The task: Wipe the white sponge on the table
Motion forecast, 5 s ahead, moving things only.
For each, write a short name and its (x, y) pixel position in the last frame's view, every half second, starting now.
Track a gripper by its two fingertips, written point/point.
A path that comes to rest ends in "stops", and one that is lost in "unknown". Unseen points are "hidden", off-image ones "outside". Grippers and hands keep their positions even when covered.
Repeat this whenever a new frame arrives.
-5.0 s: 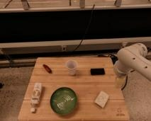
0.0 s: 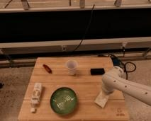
white sponge: (102, 99) (102, 99) (102, 99) (102, 99) (102, 99) (102, 99) (102, 99) (102, 100) (102, 101) (101, 103) (103, 102)
robot's right gripper: (103, 95)/(102, 94) (103, 94)/(103, 93) (103, 95)/(102, 92) (105, 100)/(99, 88) (107, 106)/(98, 89) (109, 107)/(99, 91) (110, 108)/(101, 92) (110, 108)/(101, 92) (109, 107)/(101, 92) (106, 104)/(102, 97) (105, 99)/(105, 98)

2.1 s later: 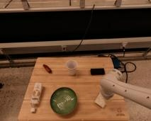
white sponge: (102, 99) (102, 99) (102, 99) (102, 100) (102, 101) (102, 103) (103, 102) (102, 99) (102, 94) (101, 90) (99, 88)
robot's right gripper: (107, 106)/(98, 90) (109, 108)/(100, 92) (110, 108)/(101, 92) (110, 108)/(101, 92) (109, 107)/(101, 93) (105, 102)/(102, 98) (106, 99)/(106, 98) (105, 96)/(105, 95) (105, 93)/(105, 92) (105, 90)/(105, 89) (102, 86)/(102, 85)

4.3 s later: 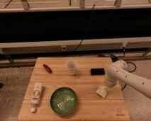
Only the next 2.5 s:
white sponge: (102, 91) (100, 89) (98, 87) (97, 85) (95, 85) (94, 85)
robot's right gripper: (105, 90)/(104, 89) (103, 87)/(102, 86) (100, 85)/(100, 85) (99, 83)/(98, 82) (97, 82)/(96, 82) (96, 82)/(96, 82)

